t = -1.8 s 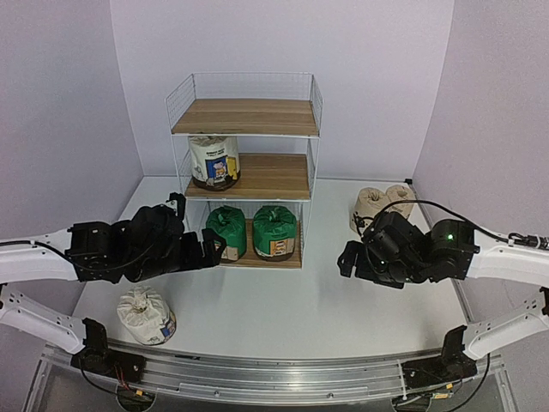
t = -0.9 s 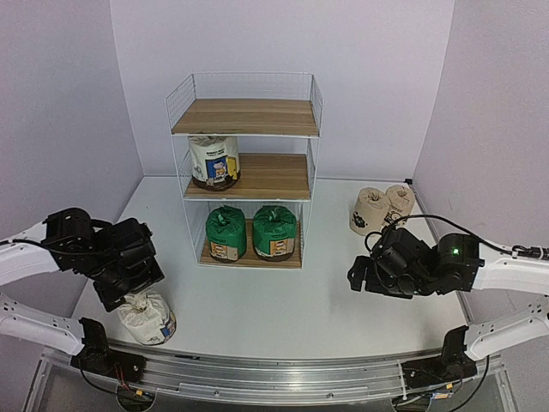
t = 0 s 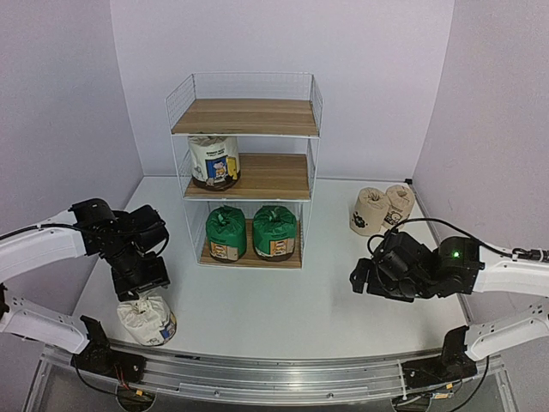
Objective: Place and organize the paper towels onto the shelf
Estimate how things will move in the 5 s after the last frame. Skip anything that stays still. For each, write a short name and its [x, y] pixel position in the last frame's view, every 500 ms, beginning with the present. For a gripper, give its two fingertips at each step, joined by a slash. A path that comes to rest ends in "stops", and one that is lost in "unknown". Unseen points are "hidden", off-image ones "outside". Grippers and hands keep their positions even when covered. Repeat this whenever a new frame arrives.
white wrapped paper roll: [147, 318] [147, 318] [149, 315] [232, 284] [270, 290] [273, 289] [273, 288] [273, 288] [272, 285] [271, 282] [269, 281]
robot's left gripper: [138, 297]/[166, 287] [141, 306]/[168, 299] [152, 309]/[165, 307] [229, 273]/[240, 275] [278, 287]/[287, 291] [273, 279]/[302, 291] [253, 248]/[292, 258] [184, 261]/[225, 264] [179, 261]/[219, 258] [181, 265]/[221, 263] [181, 267]/[221, 264]
robot's right gripper: [352, 277]/[387, 285] [352, 279]/[387, 286] [351, 279]/[386, 287] [353, 277]/[387, 286] [358, 279]/[393, 287] [338, 282]/[372, 278] [296, 319]/[324, 295] [269, 311]/[299, 290] [264, 301]/[297, 282] [264, 296]/[292, 280] [268, 292]/[285, 282]

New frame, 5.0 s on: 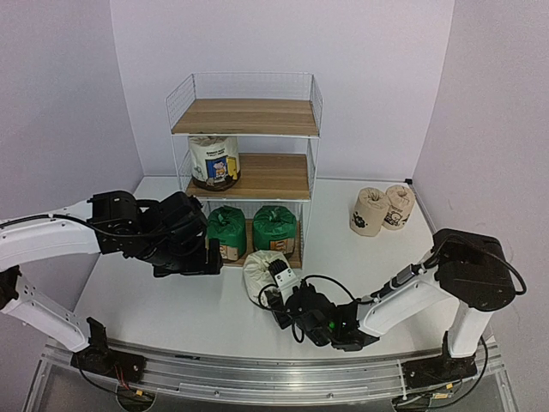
white wrapped paper roll: [269, 281] [266, 279] [267, 280] [272, 286] [254, 235] [241, 175] [236, 174] [249, 170] [257, 168] [260, 166] [263, 165]
robot's left gripper: [181, 267]/[221, 264] [175, 264]/[215, 259] [171, 262]/[211, 255] [168, 267]/[207, 259] [174, 266]/[210, 257] [203, 254]/[236, 248] [224, 252]/[255, 243] [216, 262]/[247, 252] [207, 266]/[238, 255] stops
robot's right gripper: [268, 292]/[285, 282] [267, 290]/[284, 281] [267, 273]/[280, 266] [273, 277]/[275, 275] [261, 232]/[264, 230] [250, 174]/[253, 172] [239, 177]/[242, 175] [251, 168]/[254, 166] [256, 166]/[259, 165] [259, 162]/[263, 160] [261, 165]/[273, 161]

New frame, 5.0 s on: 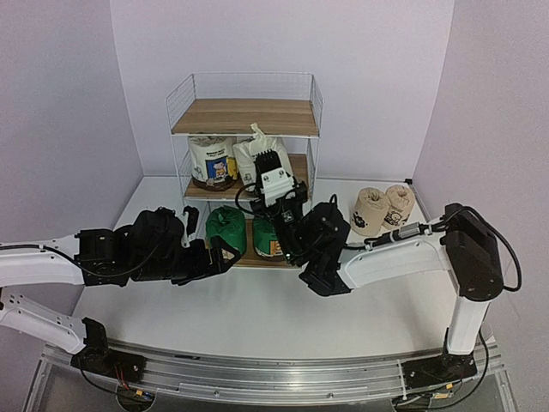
robot's left gripper: [207, 267]/[238, 256] [208, 269]/[240, 260] [205, 269]/[236, 259] [198, 271]/[229, 260] [198, 271]/[229, 260] [196, 270]/[227, 260] [178, 267]/[209, 257] [186, 268]/[219, 262] [194, 265]/[229, 264] stops
robot's right gripper: [261, 163]/[270, 160] [268, 182]/[284, 177] [267, 170]/[281, 168] [269, 171]/[285, 169] [254, 178]/[284, 174] [258, 200]/[303, 188] [332, 193]/[387, 184] [307, 184]/[345, 155] [296, 205]/[311, 170] [273, 169]/[320, 144] [294, 162]/[331, 174]

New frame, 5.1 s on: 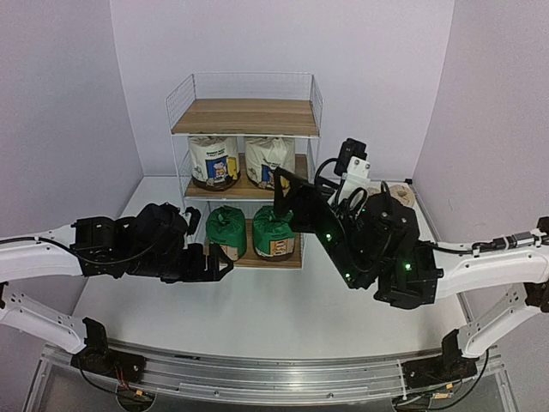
brown wrapped paper roll: [370, 212] [370, 212] [370, 212] [369, 212] [369, 210] [373, 197] [383, 162] [384, 95] [330, 71] [268, 86] [262, 99]
robot's left gripper: [197, 269]/[231, 266] [194, 270]/[228, 267] [192, 271]/[226, 268] [189, 270]/[223, 267] [185, 269]/[220, 265] [187, 269]/[223, 265] [191, 268]/[226, 264] [199, 267]/[234, 265] [203, 269]/[237, 268] [201, 274]/[235, 274] [199, 276]/[233, 276]
robot's right gripper: [278, 171]/[315, 181] [292, 279]/[328, 279] [362, 244]/[394, 244] [362, 219]/[389, 218] [360, 209]/[386, 210] [366, 209]/[383, 210] [380, 178]/[397, 181] [398, 87]/[410, 94] [342, 63]/[347, 70] [277, 85]/[288, 84] [265, 101]/[282, 95]

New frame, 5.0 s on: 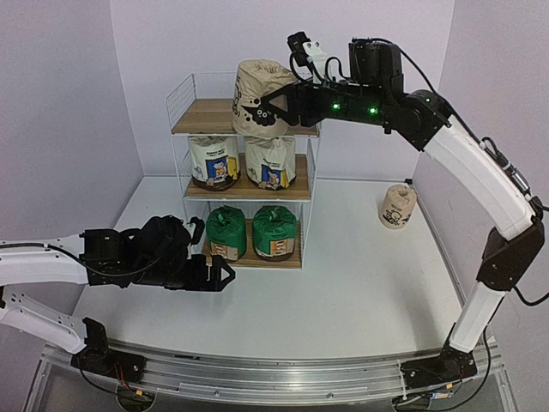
brown wrapped paper roll: [397, 207] [397, 207] [397, 207] [397, 207] [397, 207] [397, 207] [397, 207] [397, 207] [397, 207] [397, 207] [366, 244]
robot's left gripper: [199, 276]/[233, 276] [199, 277]/[232, 276] [197, 276]/[229, 274] [195, 280]/[226, 279] [195, 281]/[227, 281] [195, 282]/[226, 281] [199, 280]/[230, 281] [210, 284]/[242, 288] [223, 275]/[256, 280] stops
robot's right gripper: [265, 101]/[282, 95] [253, 96]/[282, 85] [258, 85]/[295, 73] [272, 93]/[310, 77] [271, 95]/[309, 77] [297, 77]/[333, 64] [327, 182]/[363, 173] [402, 195]/[427, 212] [406, 190]/[421, 204] [407, 200]/[414, 206] [403, 210]/[409, 215]

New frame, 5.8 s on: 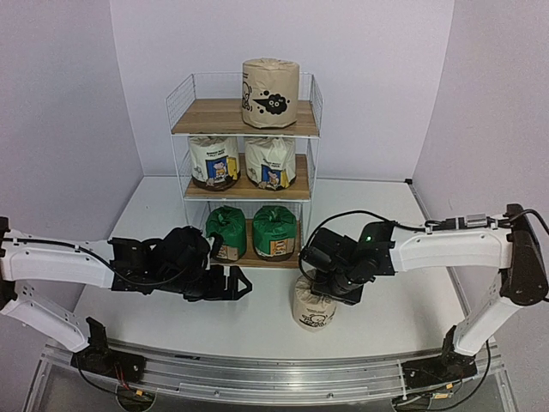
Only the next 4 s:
brown wrapped paper roll: [316, 302] [309, 299] [306, 298] [309, 294] [298, 282] [264, 221] [220, 147] [205, 104] [203, 90]
robot's left gripper: [218, 290]/[250, 287] [235, 292]/[266, 283] [280, 300]/[311, 291] [293, 289]/[307, 285] [288, 284]/[297, 283] [241, 210]/[251, 211] [186, 139]/[196, 138] [175, 97]/[185, 94] [176, 85]/[186, 83]
robot's right gripper: [317, 288]/[338, 294] [314, 278]/[342, 293] [342, 265]/[373, 285] [343, 268]/[375, 286] [351, 268]/[382, 287] [352, 270]/[386, 284] [340, 266]/[376, 276] [334, 271]/[371, 280] [336, 272]/[372, 281]

